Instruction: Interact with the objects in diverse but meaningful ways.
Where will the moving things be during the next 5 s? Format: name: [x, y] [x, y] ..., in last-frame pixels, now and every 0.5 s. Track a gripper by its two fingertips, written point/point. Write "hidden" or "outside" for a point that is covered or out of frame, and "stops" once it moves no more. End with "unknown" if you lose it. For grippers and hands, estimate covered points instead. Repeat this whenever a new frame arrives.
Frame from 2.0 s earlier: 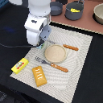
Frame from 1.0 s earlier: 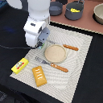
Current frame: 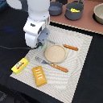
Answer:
light blue milk carton: [40, 42] [40, 41] [42, 38] [43, 34] [45, 31] [47, 27] [48, 26] [49, 28] stops
gripper: [38, 43]/[42, 38] [39, 43]/[42, 37] [40, 39]/[43, 34] [42, 35]/[45, 30] [45, 31]/[47, 26] [48, 28]/[50, 22] [49, 26]/[51, 21] [49, 28]/[51, 20] [52, 24]/[54, 15] [52, 15]/[53, 8] [47, 18]/[49, 10]

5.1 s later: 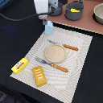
gripper: [46, 20]/[47, 11] [37, 31]/[37, 21] [25, 43]/[26, 31] [14, 55]/[17, 42] [8, 62]/[12, 48] [12, 61]/[14, 47] [15, 60]/[12, 47] [17, 61]/[12, 49] [18, 63]/[14, 51] [20, 66]/[16, 54] [20, 68]/[16, 56]

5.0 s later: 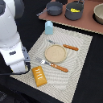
yellow butter box: [20, 66] hidden hidden hidden hidden [21, 49] [23, 47] [25, 46] [32, 41] [41, 36] [50, 30]
gripper: [20, 68]/[16, 56] [20, 70]/[16, 58] [20, 69]/[17, 60] [19, 67]/[18, 62] [21, 62]/[18, 58] [23, 49]/[18, 47] [25, 47]/[21, 43] [24, 47]/[24, 42] [28, 44]/[30, 39] [40, 34]/[41, 30] [50, 28]/[50, 24]

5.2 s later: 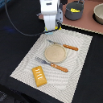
yellow butter box: [53, 28] [55, 31] [57, 35] stops
gripper: [53, 27]/[53, 23] [58, 27]/[59, 24] [57, 30]/[58, 26] [56, 33]/[58, 24] [58, 30]/[61, 21] [57, 29]/[63, 20] [51, 38]/[60, 29] [43, 50]/[53, 40] [35, 60]/[46, 50] [31, 71]/[44, 61] [30, 76]/[44, 67]

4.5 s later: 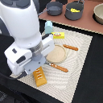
toy bread loaf: [39, 76] [39, 76] [40, 76] [40, 76] [42, 77] [41, 75] [39, 72] [34, 65] [28, 58] [23, 54] [20, 52]
gripper: [31, 71]/[44, 61] [30, 76]/[44, 67] [31, 77]/[44, 68] [34, 77]/[44, 70] [37, 76]/[46, 71] [39, 77]/[48, 71] [34, 72]/[44, 66] [28, 65]/[36, 59] [23, 59]/[30, 52] [18, 55]/[24, 47] [16, 53]/[20, 45]

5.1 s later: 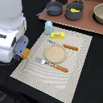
toy bread loaf: [20, 52] [17, 53] [15, 55] [14, 57] [13, 58] stops
gripper: [16, 53]/[19, 45] [14, 55]/[16, 46] [13, 57]/[13, 49] [11, 59]/[11, 51] [12, 62]/[11, 54] [13, 63]/[11, 52] [14, 61]/[10, 50] [14, 57]/[9, 46] [22, 52]/[18, 41] [31, 46]/[29, 36] [38, 42]/[37, 31]

